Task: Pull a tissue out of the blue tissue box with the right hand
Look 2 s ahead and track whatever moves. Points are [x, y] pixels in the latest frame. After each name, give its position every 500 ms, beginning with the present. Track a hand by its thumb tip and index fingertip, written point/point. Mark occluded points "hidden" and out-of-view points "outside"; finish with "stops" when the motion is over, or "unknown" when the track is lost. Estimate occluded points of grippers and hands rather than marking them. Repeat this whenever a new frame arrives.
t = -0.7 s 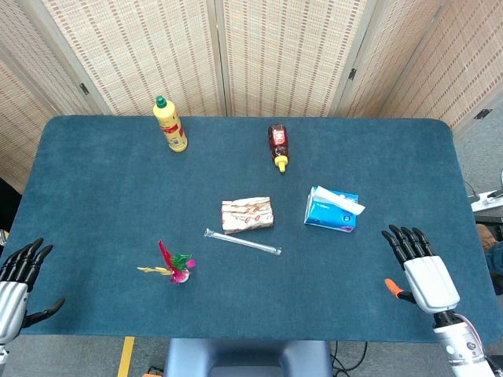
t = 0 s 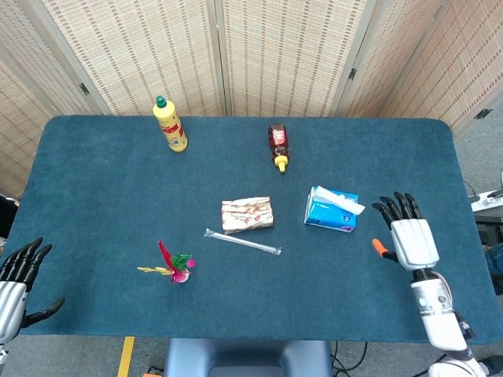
white tissue: [337, 201] [337, 201] [332, 201] [331, 230] [341, 264]
right robot hand: [374, 240]/[373, 205] [348, 215]/[349, 192] [344, 208]/[346, 196] [351, 242]/[350, 229] [367, 268]/[364, 237]

